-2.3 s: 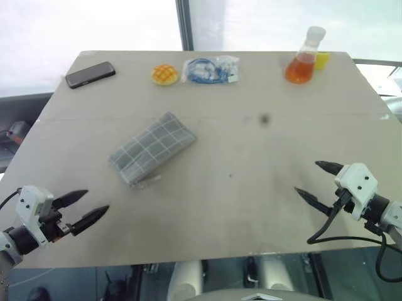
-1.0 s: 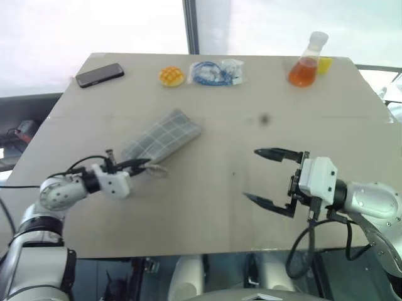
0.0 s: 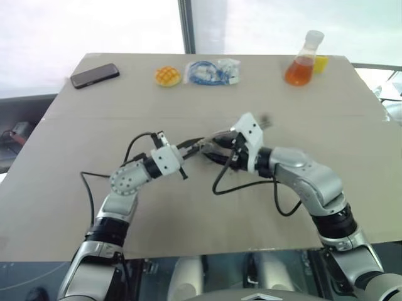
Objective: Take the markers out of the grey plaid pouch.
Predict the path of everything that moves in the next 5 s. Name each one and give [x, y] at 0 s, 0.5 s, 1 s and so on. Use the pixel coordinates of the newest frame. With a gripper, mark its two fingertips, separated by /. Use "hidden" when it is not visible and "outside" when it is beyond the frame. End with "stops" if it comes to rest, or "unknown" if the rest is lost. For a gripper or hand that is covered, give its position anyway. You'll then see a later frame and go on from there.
grey plaid pouch: [229, 139] [228, 133] [227, 136] [228, 134] [229, 136] [236, 142] [232, 132] [234, 135] [233, 141] [231, 149] [224, 150]
left gripper: [204, 138]/[201, 147] [203, 141]/[203, 148] [197, 138]/[198, 144] [199, 138]/[201, 143] [202, 138]/[203, 144] [210, 145]/[214, 148] [210, 147]/[215, 150] [213, 149]/[218, 152] [215, 154]/[220, 156] [217, 160]/[221, 162] [217, 161]/[222, 162]
right gripper: [212, 139]/[203, 153] [241, 131]/[241, 134] [267, 132]/[267, 134] [253, 132]/[253, 135] [229, 135]/[227, 139] [241, 142]/[239, 161] [234, 145]/[227, 161] [234, 139]/[231, 146] [230, 140]/[228, 145] [224, 147]/[222, 154] [219, 148]/[218, 156]

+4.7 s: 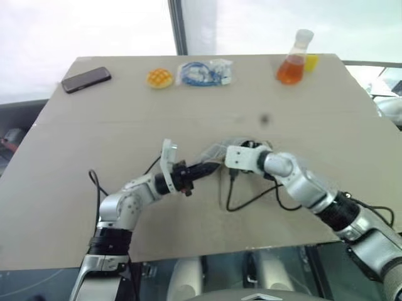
grey plaid pouch: [230, 152] [222, 150] [225, 152] [231, 153] [229, 151] [227, 148] [227, 148] [230, 145] [229, 140] [229, 137] [234, 135]
black marker with red cap: hidden hidden hidden hidden hidden hidden [237, 151] [242, 124] [338, 113] [321, 149] hidden
left gripper: [218, 162]/[222, 164] [216, 158]/[220, 160] [210, 149]/[214, 151] [209, 148]/[212, 150] [209, 150]/[213, 153] [209, 153]/[213, 156] [205, 149]/[210, 150] [204, 145]/[209, 148] [203, 146]/[209, 149] [201, 145]/[206, 148] [210, 145]/[215, 148]
right gripper: [221, 149]/[220, 157] [221, 148]/[219, 156] [230, 149]/[230, 156] [236, 150]/[235, 158] [229, 150]/[229, 156] [223, 150]/[223, 155] [226, 144]/[225, 151] [237, 120]/[237, 126] [334, 115]/[334, 120] [317, 146]/[314, 152] [237, 134]/[236, 139]

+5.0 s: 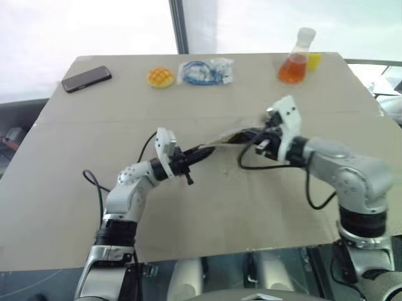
grey plaid pouch: [234, 135] [236, 145] [237, 151] [238, 150] [238, 149] [237, 158] [240, 161] [236, 161] [227, 158] [234, 142] [237, 156]
left gripper: [210, 145]/[215, 148] [216, 147]/[221, 149] [217, 146]/[221, 148] [218, 149]/[222, 151] [220, 155]/[225, 157] [222, 168]/[229, 174] [220, 160]/[224, 161] [212, 158]/[215, 160] [215, 168]/[219, 170] [212, 155]/[217, 156] [216, 160]/[221, 162]
right gripper: [237, 134]/[236, 139] [242, 142]/[242, 145] [260, 142]/[259, 145] [257, 144]/[256, 148] [253, 147]/[252, 150] [245, 140]/[244, 145] [245, 154]/[244, 161] [227, 156]/[226, 162] [217, 156]/[215, 163] [246, 139]/[244, 146] [238, 149]/[236, 156]

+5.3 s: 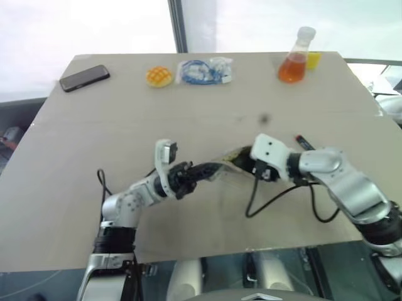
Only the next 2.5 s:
grey plaid pouch: [239, 164] [222, 156] [216, 150] [228, 147] [229, 132] [213, 126]
light green highlighter: hidden hidden hidden [246, 144] [290, 127] [330, 135]
left gripper: [219, 163]/[223, 165] [209, 160]/[213, 162] [208, 158]/[212, 159] [211, 153]/[215, 154] [202, 139]/[207, 140] [192, 136]/[197, 138]
right gripper: [234, 156]/[231, 161] [214, 150]/[213, 158] [213, 146]/[212, 153] [236, 142]/[234, 150] [288, 126]/[286, 133] [330, 130]/[324, 142]

